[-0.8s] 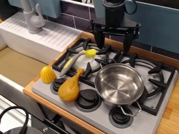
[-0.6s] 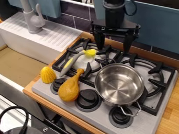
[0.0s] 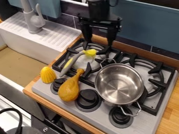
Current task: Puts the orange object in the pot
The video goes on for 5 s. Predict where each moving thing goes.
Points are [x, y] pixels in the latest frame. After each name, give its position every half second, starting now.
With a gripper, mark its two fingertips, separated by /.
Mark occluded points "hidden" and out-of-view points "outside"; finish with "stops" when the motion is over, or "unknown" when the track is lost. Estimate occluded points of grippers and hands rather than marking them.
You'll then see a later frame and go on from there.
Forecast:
orange toy chicken drumstick: [70, 87] [70, 87] [70, 87] [70, 87] [70, 87] [70, 87] [70, 87] [70, 87] [70, 87] [66, 85] [61, 73]
black robot gripper: [89, 42]/[110, 46] [72, 42]/[90, 49] [66, 52]/[85, 59] [63, 63]/[82, 70] [63, 69]/[84, 78] [63, 75]/[83, 84] [64, 78]/[84, 86] [64, 80]/[84, 88] [67, 82]/[82, 88] [68, 78]/[78, 84] [64, 67]/[73, 73]

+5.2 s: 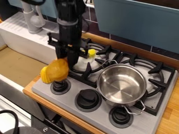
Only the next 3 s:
orange toy chicken drumstick: [59, 68] [76, 61] [95, 67] [114, 74] [123, 78] [122, 83] [123, 87]
black robot gripper: [62, 62]/[71, 68] [77, 54]/[88, 59] [94, 60]/[105, 64] [110, 66]/[122, 70] [118, 70]/[131, 73] [111, 70]/[131, 74] [105, 66]/[132, 71]

